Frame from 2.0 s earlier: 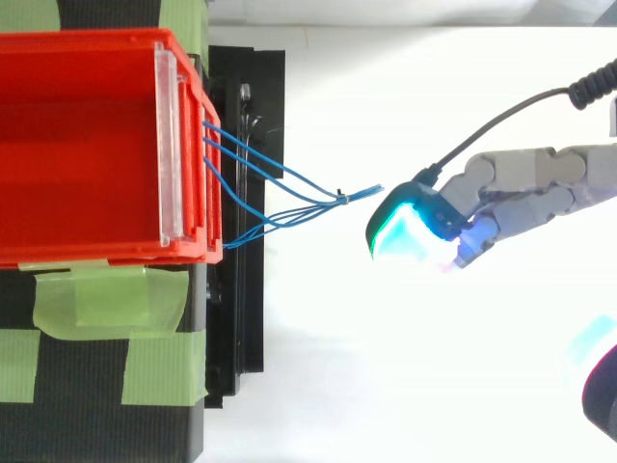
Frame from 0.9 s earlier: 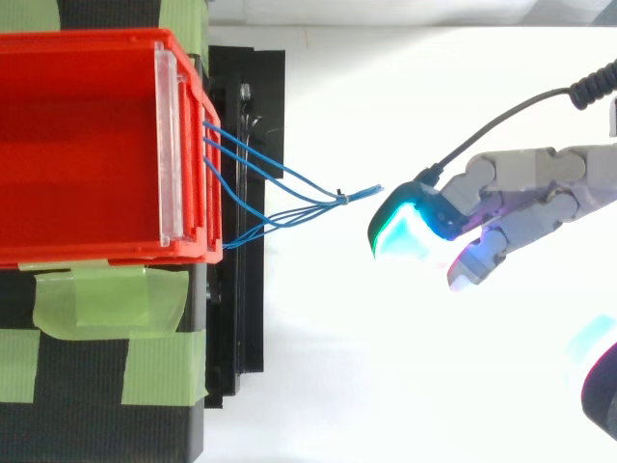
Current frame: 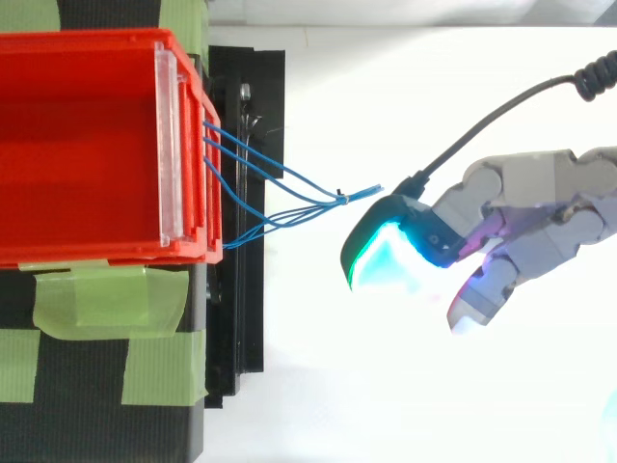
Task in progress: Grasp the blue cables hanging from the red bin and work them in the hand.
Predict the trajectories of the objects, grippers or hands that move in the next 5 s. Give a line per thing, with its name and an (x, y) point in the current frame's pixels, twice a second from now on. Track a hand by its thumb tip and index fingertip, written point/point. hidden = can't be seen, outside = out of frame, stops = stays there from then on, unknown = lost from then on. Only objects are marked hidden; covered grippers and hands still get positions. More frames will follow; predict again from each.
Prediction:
blue cable bundle: (291, 195) (291, 195) (291, 195) (291, 195) (291, 195) (291, 195) (291, 195) (291, 195) (291, 196) (291, 198) (291, 212)
robot hand: (614, 450)/(369, 302) (593, 411)/(429, 298) (576, 375)/(426, 265) (560, 338)/(423, 232) (549, 319)/(402, 196) (516, 301)/(380, 173) (489, 274)/(369, 144) (449, 275)/(340, 148) (403, 292)/(310, 176) (365, 307)/(289, 200) (365, 318)/(288, 215)

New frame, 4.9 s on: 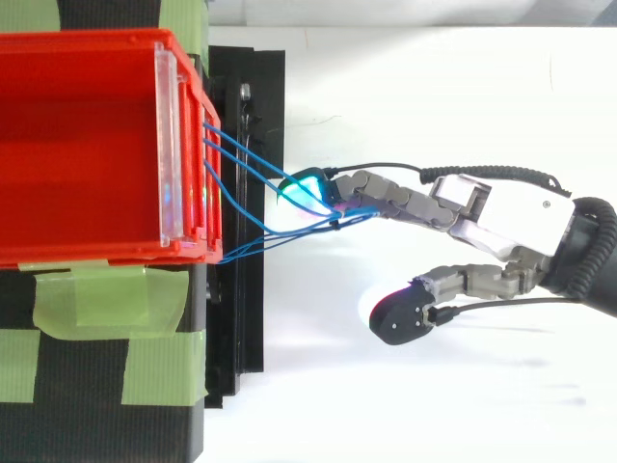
blue cable bundle: (290, 206) (293, 236) (310, 282) (322, 279) (334, 275) (344, 274) (350, 276) (358, 273) (370, 261) (383, 242) (396, 223)
robot hand: (364, 314)/(286, 211) (365, 330)/(293, 228) (357, 355)/(292, 280) (366, 364)/(302, 288) (376, 374)/(312, 297) (386, 383)/(321, 307) (397, 395)/(327, 321) (414, 392)/(343, 328) (441, 364)/(373, 317) (470, 329)/(396, 284) (498, 295)/(420, 251)

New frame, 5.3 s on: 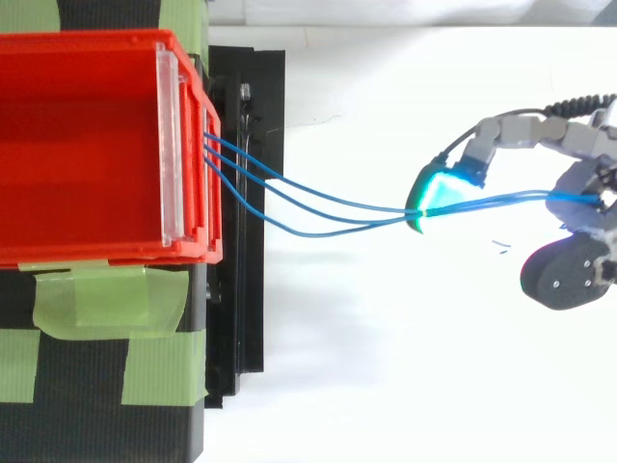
blue cable bundle: (404, 212) (419, 189) (425, 169) (425, 158) (424, 155) (422, 156) (422, 159) (424, 154) (426, 130) (428, 120) (428, 110)
robot hand: (515, 274)/(434, 231) (536, 242)/(460, 210) (544, 199)/(465, 173) (553, 170)/(468, 148) (564, 154)/(476, 137) (548, 150)/(475, 147) (528, 141)/(480, 148) (526, 128)/(492, 147) (521, 90)/(495, 119) (533, 83)/(500, 104) (522, 62)/(500, 88)

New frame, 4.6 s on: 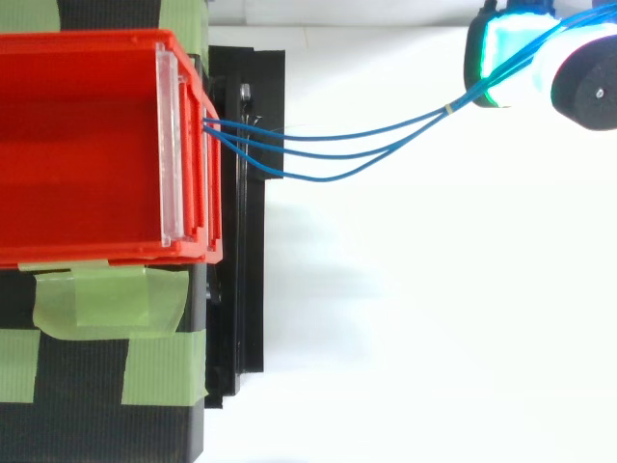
blue cable bundle: (429, 119) (428, 108) (424, 100) (418, 99) (412, 125) (406, 151) (408, 164) (415, 165) stops
robot hand: (537, 84)/(501, 102) (519, 57)/(499, 85) (499, 37)/(489, 67) (486, 35)/(480, 64) (471, 71)/(465, 93) (456, 107)/(449, 122) (454, 129)/(450, 138) (463, 141)/(464, 143) (468, 146)/(470, 145) stops

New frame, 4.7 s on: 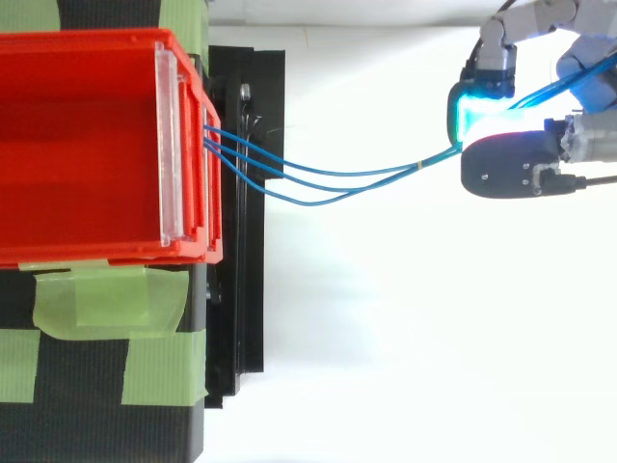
blue cable bundle: (417, 164) (417, 164) (417, 164) (417, 164) (417, 163) (414, 158) (400, 136) (385, 113) (376, 122) (367, 131) (362, 144)
robot hand: (468, 146)/(470, 145) (468, 146)/(470, 145) (468, 146)/(470, 145) (468, 145)/(470, 144) (468, 144)/(470, 143) (463, 137)/(466, 136) (440, 103)/(443, 100) (416, 69)/(420, 64) (393, 85)/(400, 79) (369, 100)/(379, 94) (357, 122)/(365, 116)

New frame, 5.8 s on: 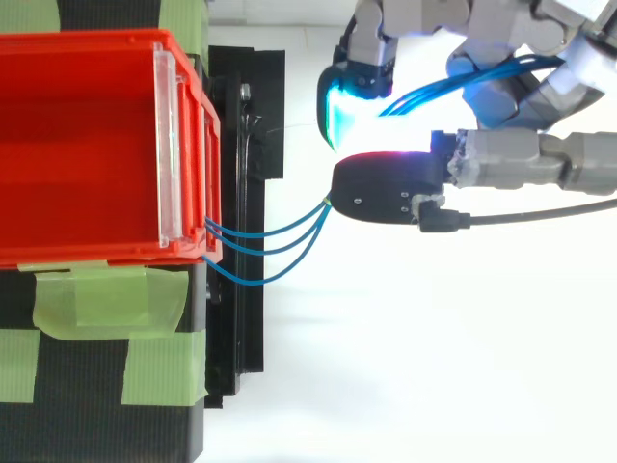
blue cable bundle: (357, 166) (358, 155) (360, 184) (365, 220) (372, 208) (369, 209) (368, 211) (371, 212) (372, 215) (362, 230) (352, 242)
robot hand: (343, 161)/(346, 152) (342, 146)/(314, 128) (350, 204)/(305, 149) (364, 273)/(316, 192) (371, 261)/(326, 181) (371, 282)/(323, 182) (368, 297)/(328, 188) (360, 302)/(344, 200) (350, 307)/(357, 211) (329, 310)/(347, 227) (310, 313)/(337, 241)

